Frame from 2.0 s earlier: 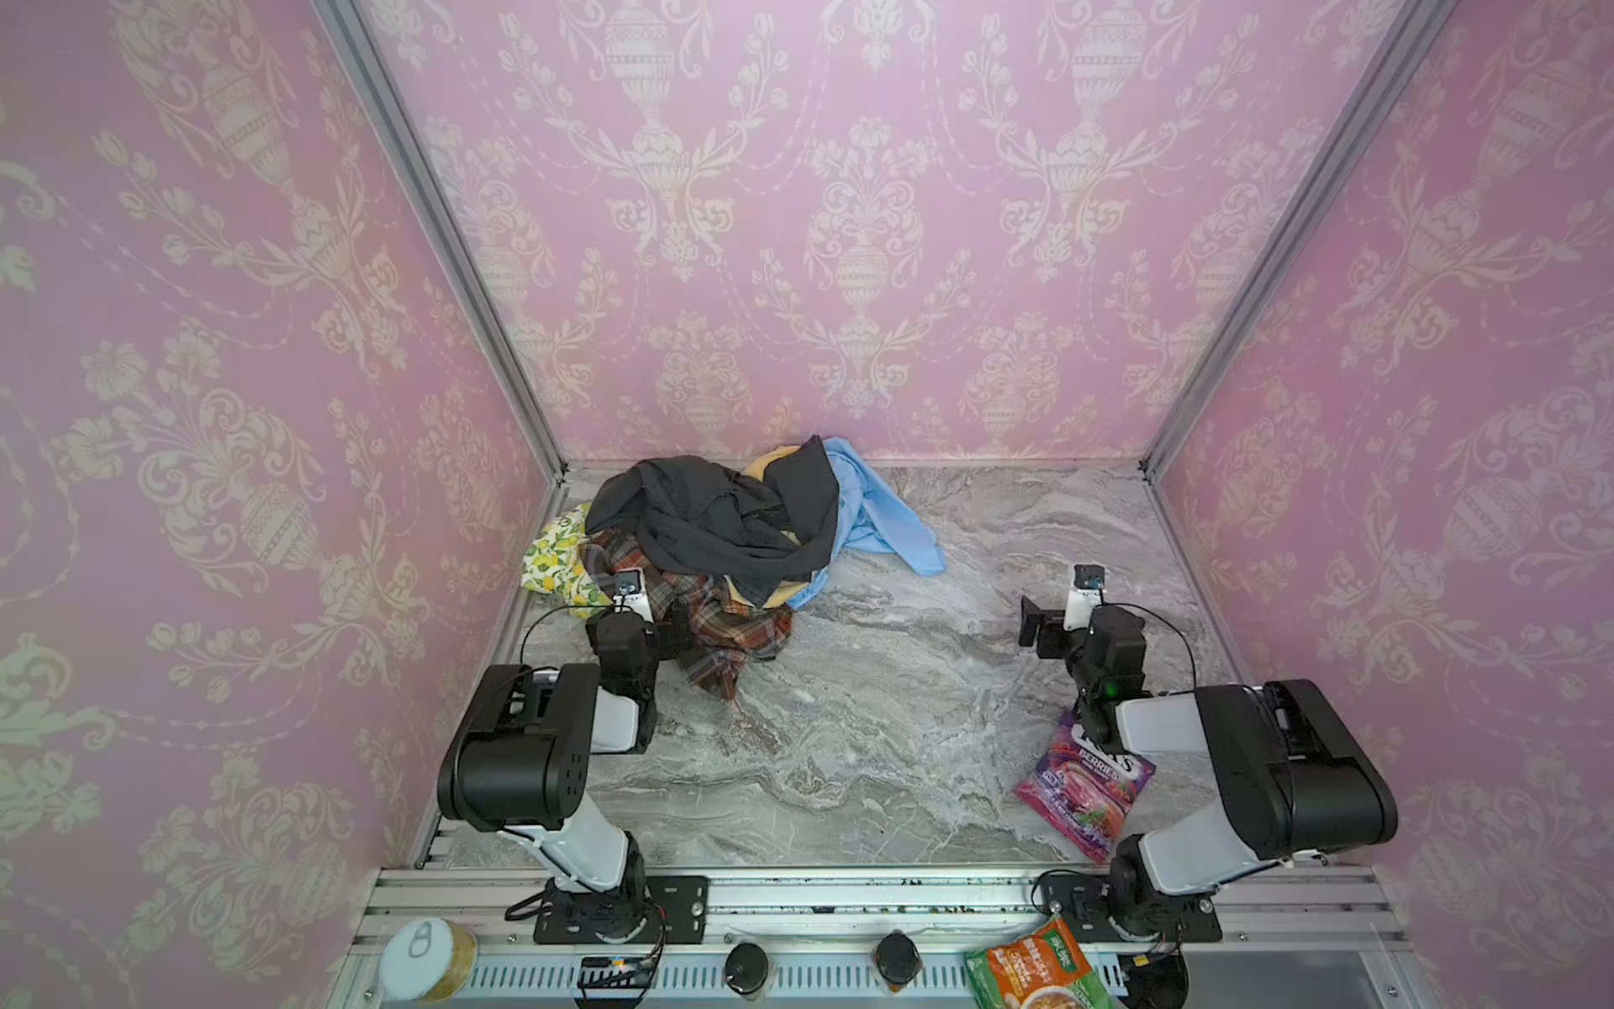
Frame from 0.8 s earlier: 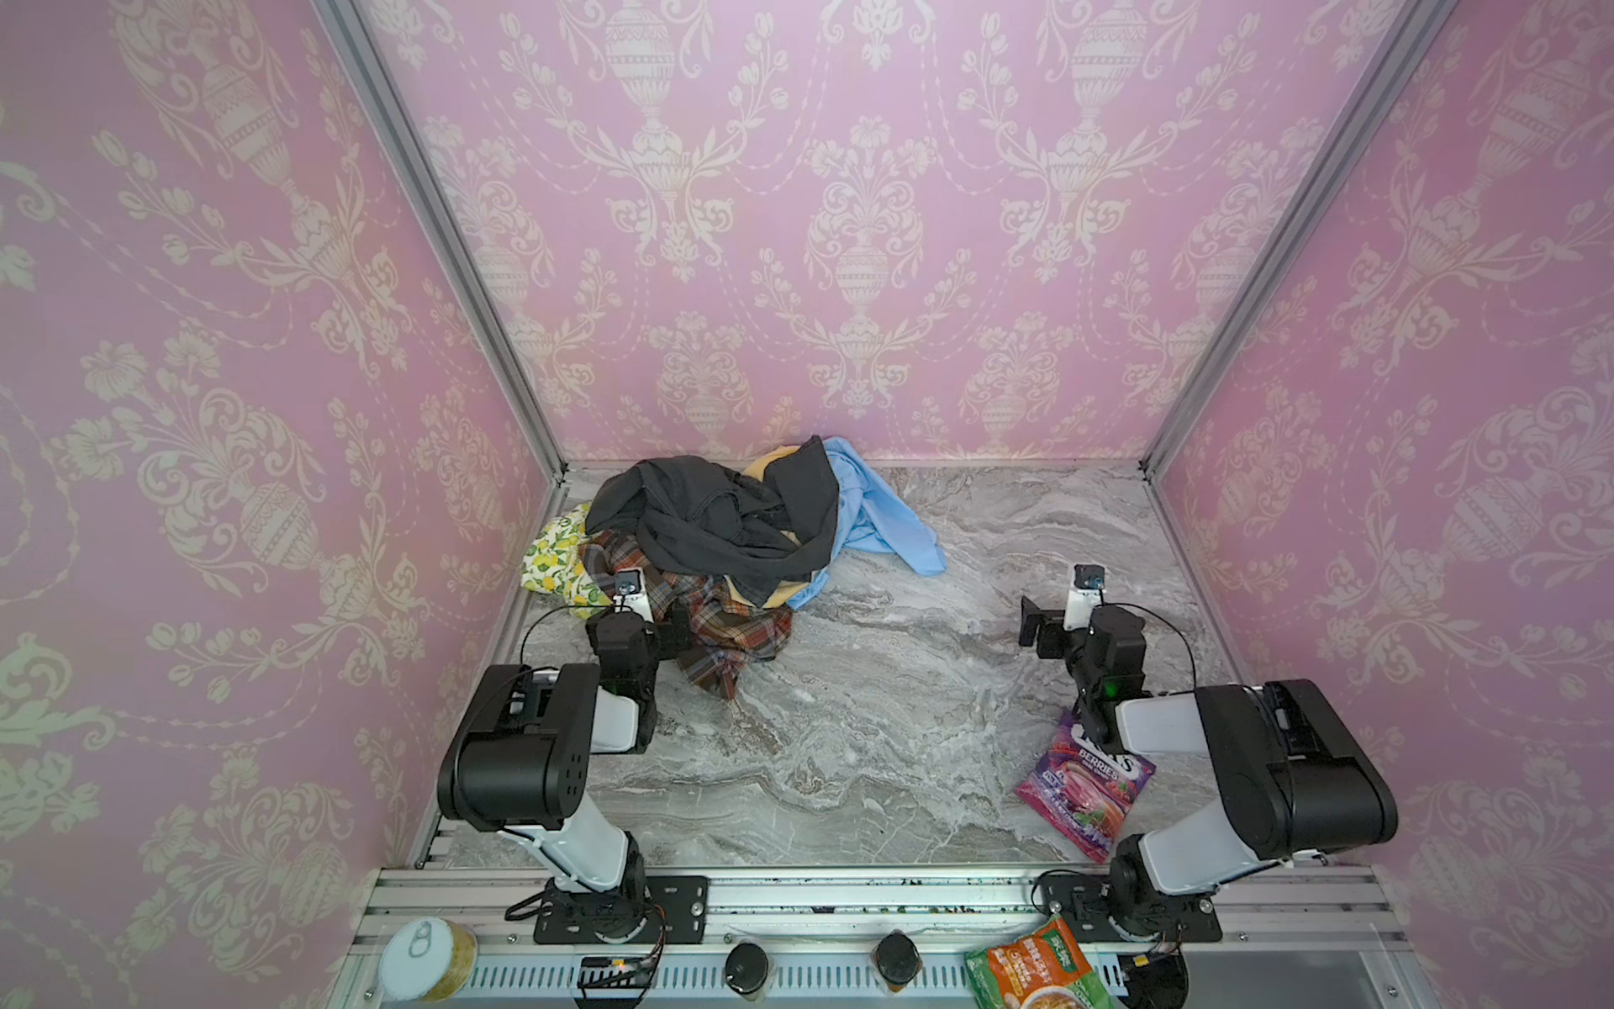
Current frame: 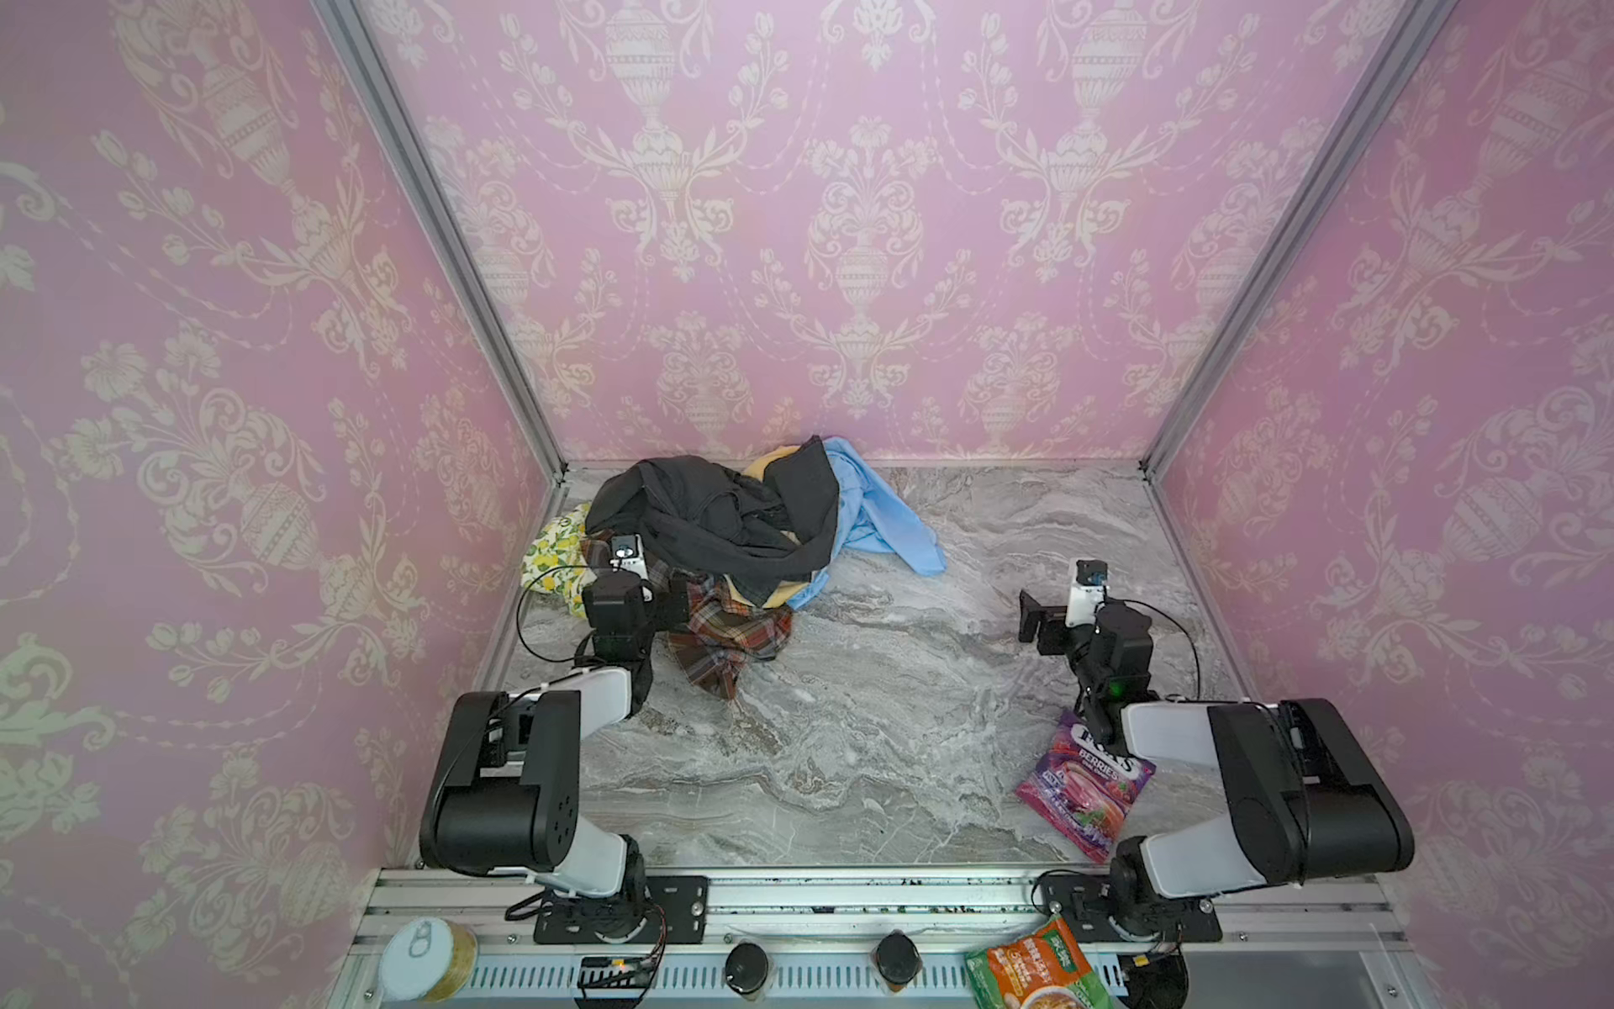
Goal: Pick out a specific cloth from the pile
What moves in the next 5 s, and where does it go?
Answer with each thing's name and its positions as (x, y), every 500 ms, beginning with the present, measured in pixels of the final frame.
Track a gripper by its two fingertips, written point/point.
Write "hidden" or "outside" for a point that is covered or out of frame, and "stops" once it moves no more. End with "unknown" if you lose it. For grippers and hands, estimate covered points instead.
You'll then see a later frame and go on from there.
light blue cloth: (857, 517) (857, 517) (857, 517) (857, 517) (857, 517) (857, 517) (857, 517) (863, 518) (869, 524) (885, 544) (892, 556)
robot's left gripper: (612, 583)/(674, 578) (618, 566)/(682, 560) (700, 536)/(763, 548) (811, 519)/(861, 555) (870, 498)/(913, 536) (850, 494)/(891, 528) (851, 503)/(893, 535) (839, 505)/(885, 528) (848, 527)/(895, 545) (886, 552)/(904, 562) (915, 563)/(917, 564)
robot's right gripper: (1025, 592)/(1085, 591) (1022, 592)/(1083, 590) (1011, 590)/(1075, 583) (1021, 567)/(1088, 566) (1034, 548)/(1099, 561) (1039, 556)/(1103, 569) (1026, 556)/(1089, 567) (1017, 554)/(1080, 563) (1005, 552)/(1067, 559) (1015, 548)/(1079, 556) (1040, 546)/(1108, 559)

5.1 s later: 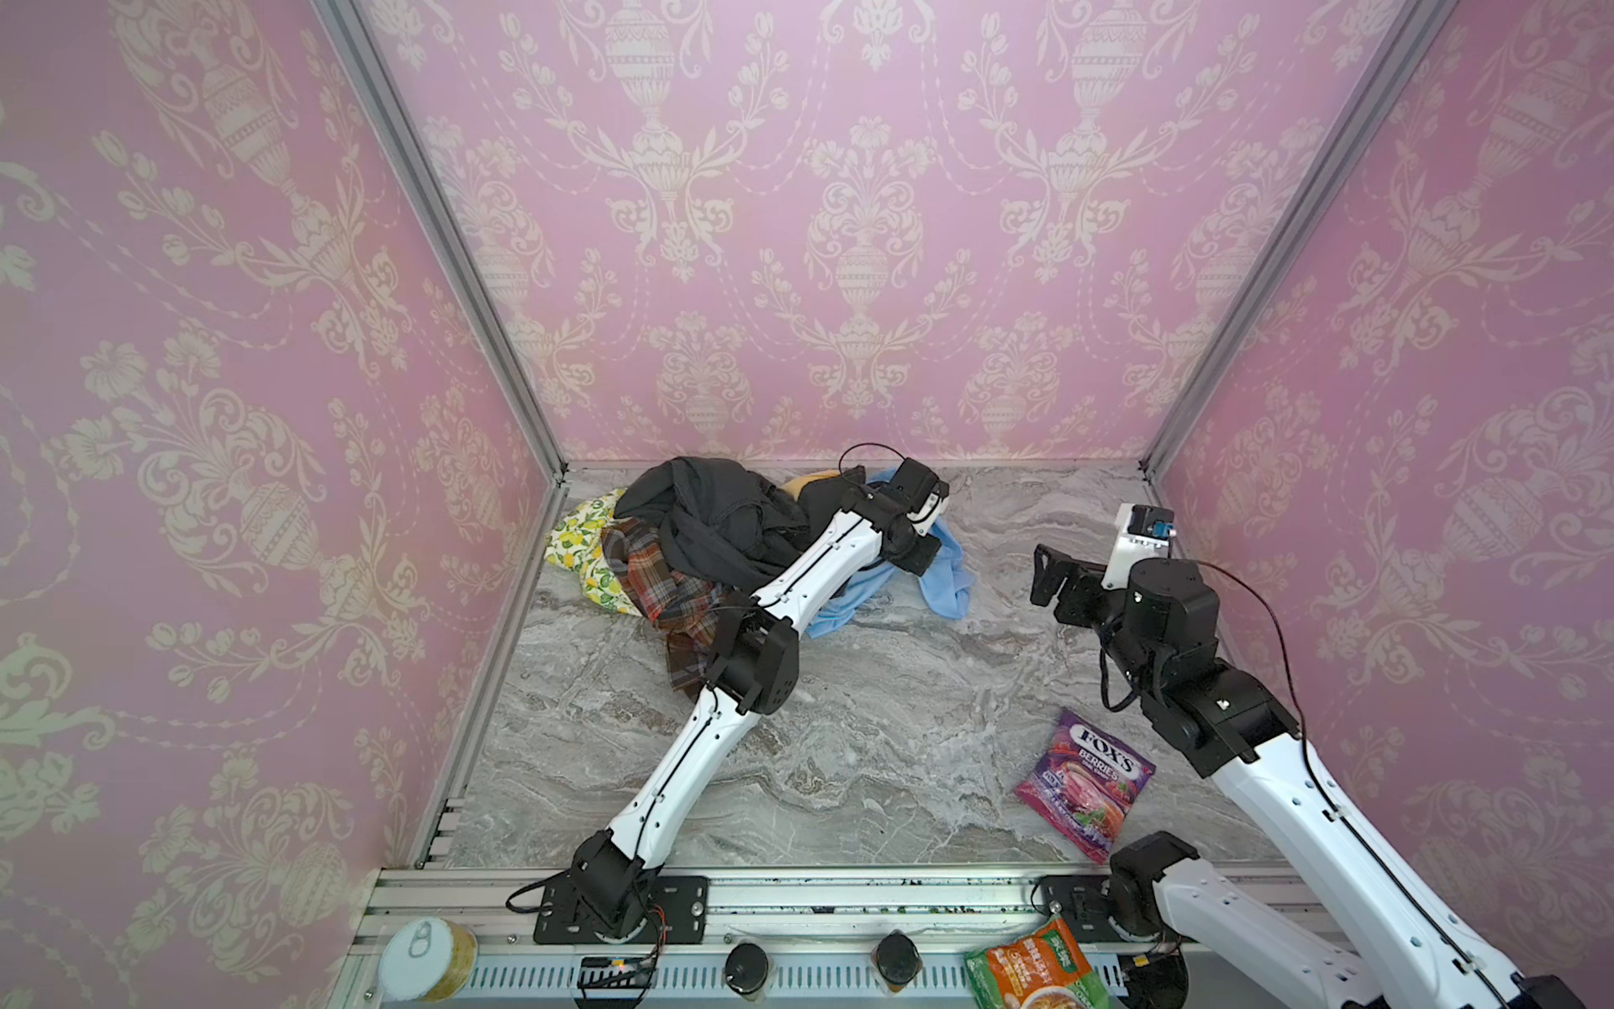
light blue cloth: (893, 557) (878, 487) (908, 492) (940, 509) (968, 494) (1067, 388) (1125, 409) (1139, 412) (1069, 535) (1034, 600) (1042, 593)
dark grey cloth: (734, 522) (739, 532) (744, 535) (759, 541) (774, 547) stops
mustard yellow cloth: (794, 537) (794, 547) (799, 552) (817, 559) (835, 563) stops
robot's left gripper: (915, 555)/(917, 556) (889, 414)/(892, 415) (929, 397)/(931, 397) (972, 416)/(974, 417) (953, 428)/(976, 440) (900, 497)/(941, 523) (876, 546)/(917, 572) (874, 529)/(916, 553) (872, 533)/(913, 552) (865, 556)/(904, 572) (863, 555)/(903, 571)
robot's right gripper: (1041, 546)/(1108, 560) (1023, 546)/(1089, 556) (949, 524)/(1004, 513) (915, 458)/(946, 453) (1001, 404)/(1003, 404) (1114, 318)/(1116, 318) (1188, 327)/(1191, 327) (1241, 271)/(1244, 271) (1117, 495)/(1119, 496) (1111, 559)/(1113, 560) (1090, 552)/(1091, 553)

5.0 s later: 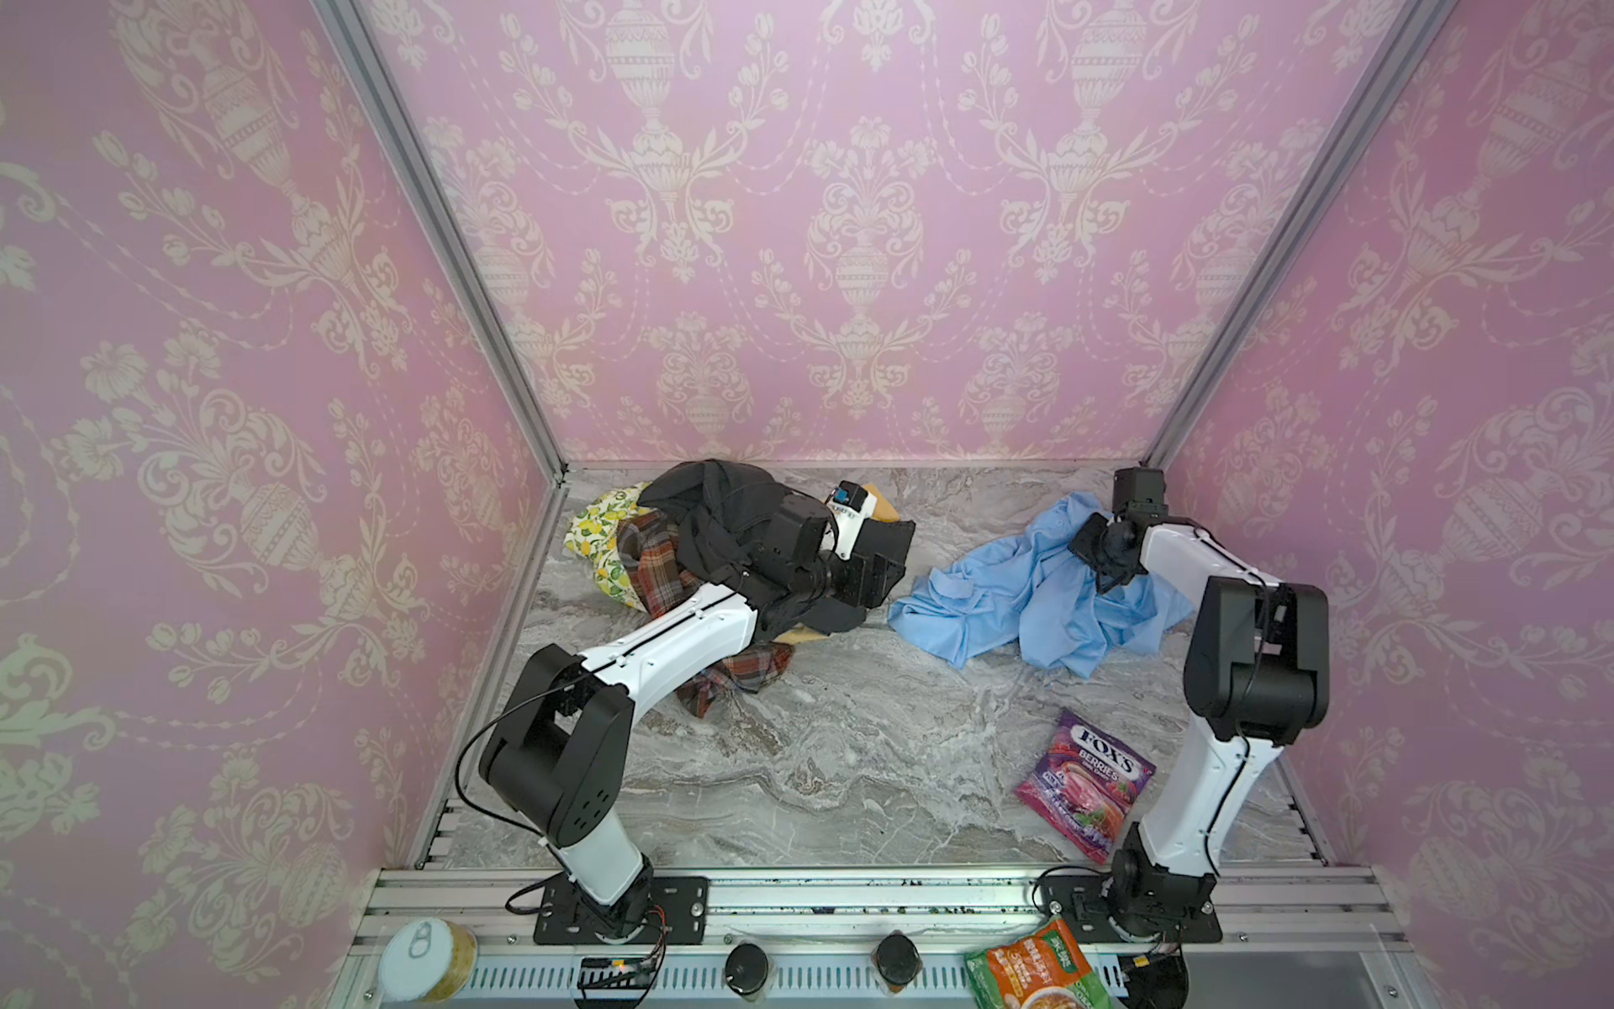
light blue cloth: (1042, 593) (1040, 588) (1041, 588) (1049, 585) (1049, 585) (1049, 585) (1052, 583) (1062, 570) stops
robot's left gripper: (863, 555)/(903, 571) (861, 556)/(902, 571) (839, 574)/(884, 587) (815, 584)/(862, 603) (809, 580)/(856, 599) (801, 577)/(847, 594) (797, 577)/(843, 594) (793, 575)/(840, 592) (787, 572)/(834, 588) (756, 559)/(807, 572) (639, 550)/(709, 546)
robot's right gripper: (1090, 552)/(1091, 553) (1075, 525)/(1112, 545) (1021, 531)/(1081, 535) (921, 601)/(967, 581) (899, 611)/(936, 592) (909, 618)/(926, 609) (928, 594)/(929, 594) (1045, 490)/(1046, 490) (1130, 543)/(1131, 543) (1095, 573)/(1110, 577) (1105, 522)/(1171, 542)

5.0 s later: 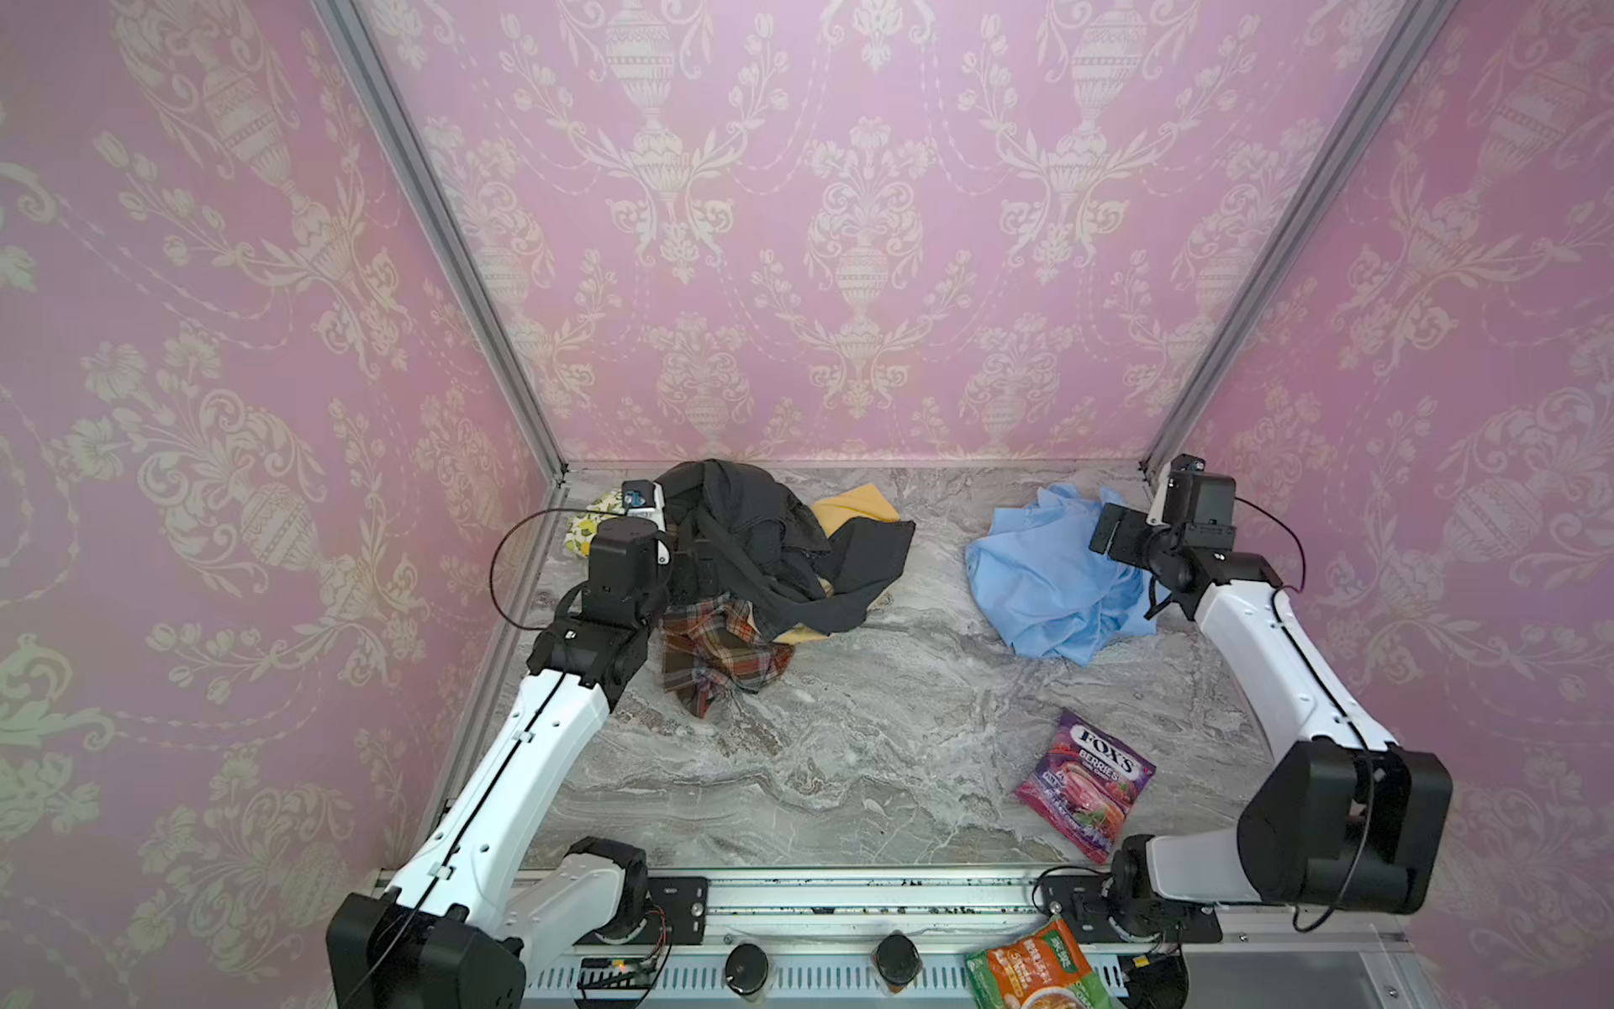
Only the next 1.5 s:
robot's left gripper: (639, 550)/(709, 546) (579, 638)/(645, 617) (598, 628)/(660, 614) (605, 619)/(666, 607)
robot's right gripper: (1105, 522)/(1171, 542) (1055, 586)/(1117, 596) (1027, 599)/(1088, 601) (1033, 596)/(1093, 599)

